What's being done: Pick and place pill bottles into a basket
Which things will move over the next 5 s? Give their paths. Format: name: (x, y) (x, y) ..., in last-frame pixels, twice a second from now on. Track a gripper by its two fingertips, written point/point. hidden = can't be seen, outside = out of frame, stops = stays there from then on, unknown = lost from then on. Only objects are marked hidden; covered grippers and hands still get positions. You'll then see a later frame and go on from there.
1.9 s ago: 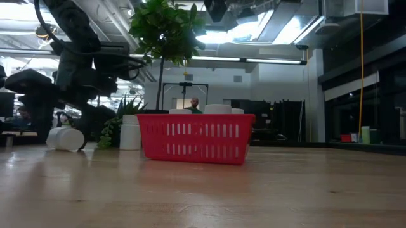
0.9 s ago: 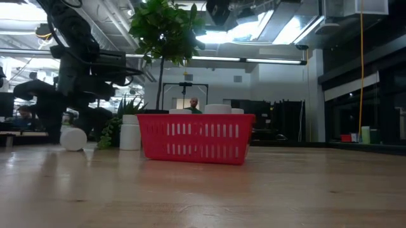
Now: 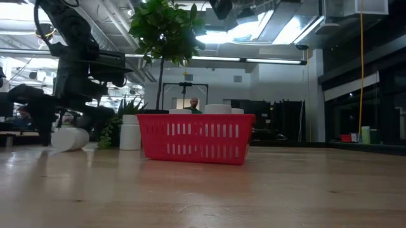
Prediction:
white pill bottle: (70, 139) (67, 139) (69, 139) (75, 137) (96, 123) (132, 79) (173, 26) (191, 24) (195, 23) (195, 24) (201, 28)
robot's left gripper: (79, 151)/(47, 150) (102, 141)/(72, 145) (97, 142)/(62, 145) (94, 143)/(58, 146) (93, 143)/(72, 146) (146, 77)/(133, 79) (177, 36)/(170, 35) (194, 36)/(192, 33) stops
robot's right gripper: outside outside outside outside outside outside outside outside/(200, 3) (195, 5)/(200, 19) (189, 6)/(194, 18) (191, 9)/(194, 16)

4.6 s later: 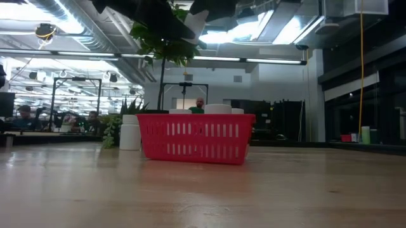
white pill bottle: (195, 24) (203, 30) (210, 35) (218, 41) (213, 70) (208, 99) (209, 125) (206, 130) (202, 130) hidden hidden
robot's left gripper: (195, 38)/(193, 36) (193, 40)/(192, 34) (175, 51)/(176, 45) (170, 40)/(172, 33) (171, 40)/(173, 31) (172, 38)/(175, 29) (172, 37)/(175, 28) (173, 37)/(175, 27) (172, 38)/(174, 28) (145, 70)/(141, 57) (135, 114)/(131, 107)
robot's right gripper: (190, 7)/(194, 17) (190, 8)/(193, 15) outside (217, 25)/(216, 34) (205, 50)/(206, 58) (203, 78)/(203, 84) (204, 110)/(204, 113) (198, 115)/(200, 120) (186, 91)/(191, 100) (200, 19)/(206, 29) (236, 0)/(242, 9)

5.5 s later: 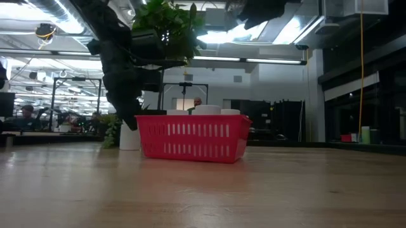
white pill bottle: (130, 132) (128, 130) (154, 21) (153, 69) (159, 99) (161, 113) (162, 131) stops
robot's left gripper: (138, 135)/(136, 128) (136, 131)/(136, 127) (164, 27)/(154, 11) (167, 75)/(156, 64) (172, 104)/(163, 97) (172, 115)/(164, 109) (173, 115)/(160, 103) (181, 58)/(168, 43) (135, 20)/(136, 16) outside outside
robot's right gripper: (239, 15)/(244, 24) (236, 11)/(241, 21) (232, 7)/(238, 18) (233, 1)/(237, 13) outside/(238, 10) outside/(238, 10) outside/(238, 10) outside outside outside outside

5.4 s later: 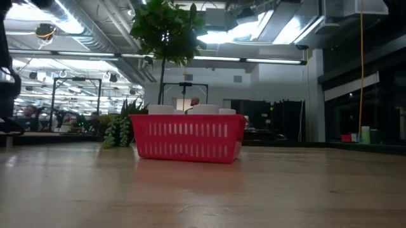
robot's left gripper: outside outside outside outside (101, 47)/(88, 17) (110, 63)/(102, 40) (112, 56)/(100, 50) stops

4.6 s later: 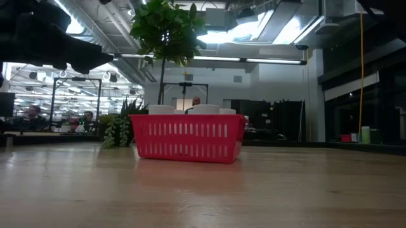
robot's left gripper: (113, 57)/(102, 50) (113, 59)/(101, 52) (113, 60)/(104, 53) (113, 65)/(104, 54) (113, 65)/(104, 55) (113, 65)/(104, 55) (113, 65)/(104, 55) (114, 51)/(105, 44) outside outside outside
robot's right gripper: outside outside outside outside (315, 14)/(303, 27) (331, 15)/(319, 28) (332, 37)/(323, 46) (332, 43)/(331, 43) (331, 45)/(331, 46) stops

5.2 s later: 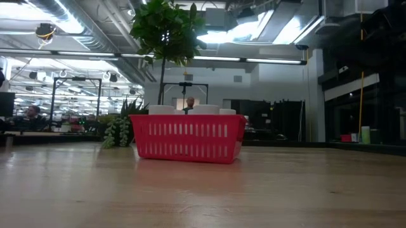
robot's left gripper: outside outside outside outside outside outside outside outside outside outside (114, 37)/(83, 30)

